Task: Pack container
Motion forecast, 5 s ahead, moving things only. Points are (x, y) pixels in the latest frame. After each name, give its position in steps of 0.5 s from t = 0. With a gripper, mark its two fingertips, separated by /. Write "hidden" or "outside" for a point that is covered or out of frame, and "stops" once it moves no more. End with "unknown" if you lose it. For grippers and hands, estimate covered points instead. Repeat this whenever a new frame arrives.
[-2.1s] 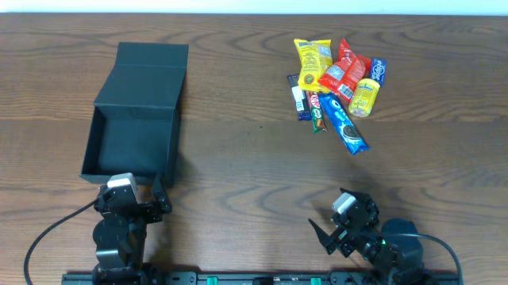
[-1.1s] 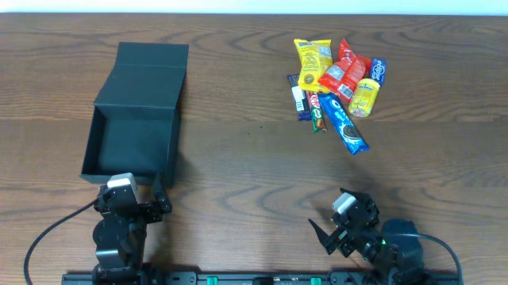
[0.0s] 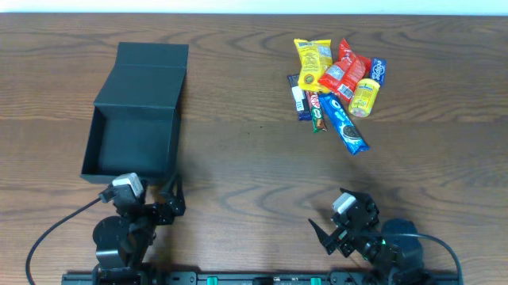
black box with open lid: (138, 114) (138, 114) (138, 114) (138, 114) (162, 102) (191, 93) (214, 91) (224, 89) stops
left gripper: (143, 179)/(176, 174) (149, 166)/(177, 163) (155, 154)/(178, 152) (165, 155)/(187, 154) (191, 143)/(200, 144) (220, 134)/(230, 134) (247, 131)/(257, 130) (259, 129)/(269, 128) (259, 127)/(271, 127) (251, 121)/(272, 121) (205, 122)/(230, 122)

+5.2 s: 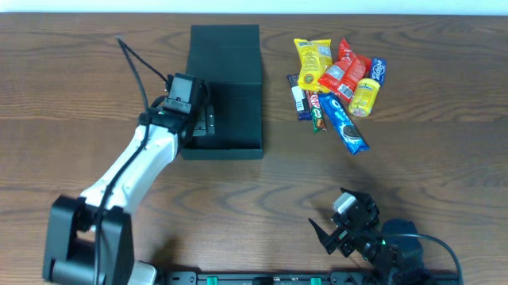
black box with open lid: (224, 93) (230, 93) (235, 92) stops
left gripper: (187, 123)/(213, 122) (191, 123)/(211, 123) (194, 123)/(212, 124) (195, 122)/(220, 123) (191, 115)/(216, 116) (188, 111)/(212, 111) (187, 116)/(211, 116) (188, 112)/(211, 112) (189, 110)/(213, 110) (192, 105)/(215, 105) (192, 92)/(215, 92)
right gripper: (309, 219)/(341, 188) (309, 219)/(341, 188) (309, 219)/(341, 188) (309, 219)/(341, 188) (309, 219)/(341, 188) (307, 217)/(339, 186) (301, 203)/(334, 171) (309, 171)/(344, 146) (314, 128)/(349, 110) (308, 109)/(342, 92) (306, 79)/(337, 66)

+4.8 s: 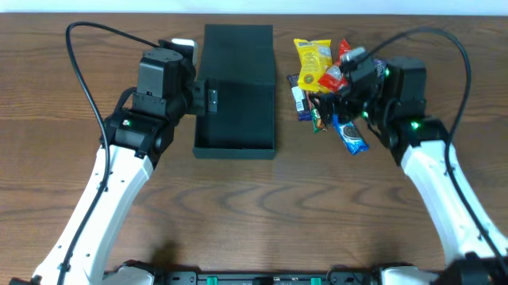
yellow snack bag: (314, 65) (314, 65) (314, 65) (314, 64) (313, 60) (312, 57) (303, 47) (269, 61) (227, 96) (220, 115) (215, 131)
left gripper: (194, 97)/(217, 97) (187, 88)/(209, 88) (177, 84)/(199, 84) (174, 83)/(195, 82) (174, 83)/(195, 82) (174, 83)/(195, 82) (153, 77)/(173, 75) (131, 76)/(151, 76) (123, 82)/(142, 85) (119, 82)/(138, 85) (116, 83)/(135, 86)
right gripper: (309, 97)/(340, 81) (297, 63)/(331, 55) (287, 55)/(327, 51) (294, 58)/(329, 54) (299, 57)/(325, 54) (305, 56)/(321, 55) (298, 44)/(310, 43) (262, 55)/(273, 53) (217, 89)/(229, 86) (210, 108)/(222, 105) (204, 123)/(218, 120)

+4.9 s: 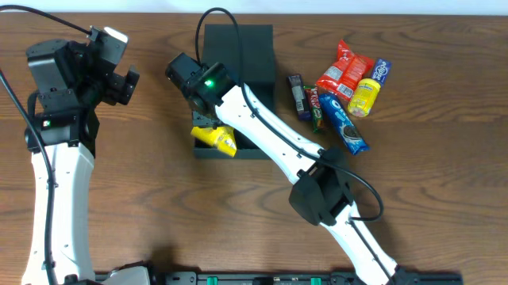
red snack bag: (344, 72) (344, 72) (344, 72) (344, 72) (344, 72) (344, 72) (344, 72) (344, 72) (344, 73) (344, 71) (344, 55)
left gripper: (116, 82)/(134, 85) (119, 84)/(138, 86) (110, 80)/(140, 80) (115, 75)/(147, 91) (115, 75)/(147, 91) (115, 75)/(147, 91) (114, 74)/(146, 90) (113, 72)/(145, 86) stops
right gripper: (204, 123)/(217, 120) (206, 122)/(222, 118) (205, 127)/(230, 117) (210, 130)/(231, 122) (222, 128)/(240, 122) (261, 80)/(287, 77) (291, 53)/(324, 53) (308, 59)/(344, 61) (321, 66)/(352, 71) (329, 70)/(348, 73) (330, 55)/(344, 58)

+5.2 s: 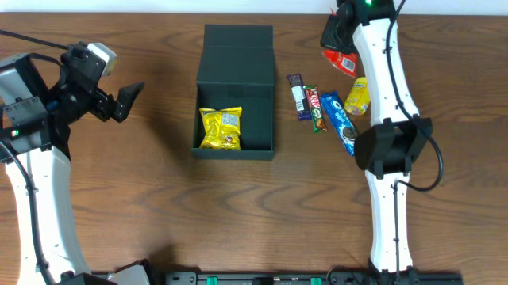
red snack bag: (343, 46) (329, 56) (279, 78) (246, 96) (239, 106) (232, 116) (233, 122) (239, 125) (245, 127) stops
right gripper: (329, 45)/(343, 48) (316, 54)/(329, 55) (265, 77)/(279, 77) (232, 94)/(246, 94) (226, 105)/(239, 104) (219, 115)/(233, 114) (221, 116)/(238, 114) (227, 111)/(250, 108) (233, 110)/(260, 106) (231, 122)/(258, 117) (229, 128)/(254, 123)

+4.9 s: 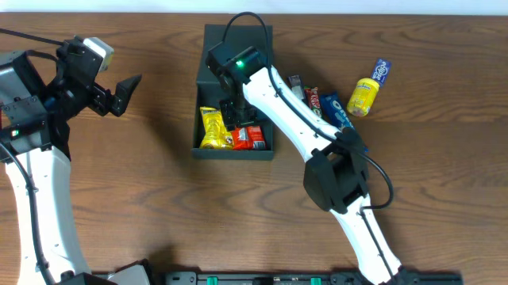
red snack bag: (246, 127) (246, 127) (246, 127) (254, 132) (259, 133) stops
right gripper: (229, 128)/(254, 123) (229, 127)/(254, 122) (227, 125)/(253, 121) (233, 129)/(258, 127) (238, 127)/(264, 126) (240, 125)/(270, 122) (240, 120)/(270, 116) (239, 118)/(265, 115) (238, 124)/(261, 121) (239, 130)/(260, 125) (237, 109)/(259, 106)

